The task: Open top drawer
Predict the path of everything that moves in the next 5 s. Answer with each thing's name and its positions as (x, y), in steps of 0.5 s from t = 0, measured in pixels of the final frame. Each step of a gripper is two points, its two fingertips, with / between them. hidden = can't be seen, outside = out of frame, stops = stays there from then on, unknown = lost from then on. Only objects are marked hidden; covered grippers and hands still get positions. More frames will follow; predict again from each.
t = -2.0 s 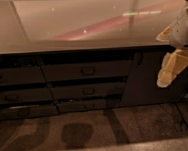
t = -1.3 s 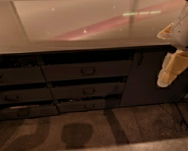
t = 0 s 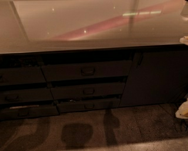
robot gripper: (180, 40)/(177, 116) (162, 59)/(159, 115) (151, 68)/(149, 115) (146, 70)/(144, 116) (142, 72)/(140, 122) (143, 72)/(140, 121) (143, 68)/(139, 114) (137, 61)/(133, 102) (136, 58)/(132, 97) (136, 57)/(133, 96) (132, 58)/(130, 96)

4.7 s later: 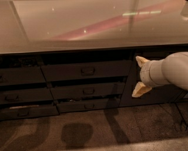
robot gripper: (137, 57)/(133, 96) (129, 58)/(128, 95) (120, 59)/(123, 96) (114, 59)/(118, 95) (113, 54)/(117, 90) (115, 53)/(118, 88) (117, 49)/(120, 82) (118, 47)/(122, 78) (118, 47)/(123, 78) (121, 52)/(125, 82) (125, 58)/(127, 86)

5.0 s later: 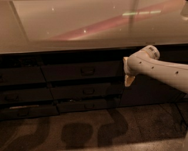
robot gripper: (125, 58)/(127, 86) (122, 59)/(124, 86) (119, 59)/(122, 86) (115, 59)/(119, 86) (115, 60)/(121, 87) (116, 60)/(122, 84) (116, 60)/(123, 83) (117, 60)/(124, 82) (118, 61)/(123, 78) (119, 64)/(122, 73) (119, 64)/(121, 71)

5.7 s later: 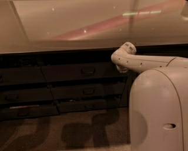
robot gripper: (119, 65)/(121, 71) (120, 64)/(122, 71) (120, 64)/(122, 71) (120, 64)/(122, 71) (120, 65)/(122, 71) (120, 65)/(122, 72) (120, 65)/(121, 72) (119, 65)/(121, 71) (119, 65)/(121, 71) (120, 68)/(122, 74) (120, 69)/(122, 75)

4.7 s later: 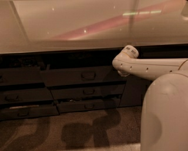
dark gray drawer with metal handle: (87, 73) (87, 74) (87, 75) (87, 77) (87, 77) (87, 77) (87, 77) (87, 76) (87, 75) stops
robot gripper: (120, 69)/(122, 75) (122, 70)/(123, 75) (124, 71)/(125, 76) (125, 72)/(126, 78) (125, 73)/(127, 78) (125, 73)/(127, 78) (125, 73)/(127, 77) (125, 73)/(127, 77) (124, 73)/(126, 77) (123, 73)/(125, 77) (123, 73)/(124, 77)

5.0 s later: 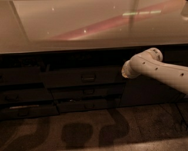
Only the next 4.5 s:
robot gripper: (123, 73)/(124, 77) (120, 67)/(122, 71) (119, 65)/(121, 69) (119, 64)/(121, 68) (120, 62)/(121, 65) (120, 62)/(121, 66) (120, 63)/(121, 66) (122, 64)/(123, 67) (123, 65)/(124, 68) (115, 65)/(116, 67)

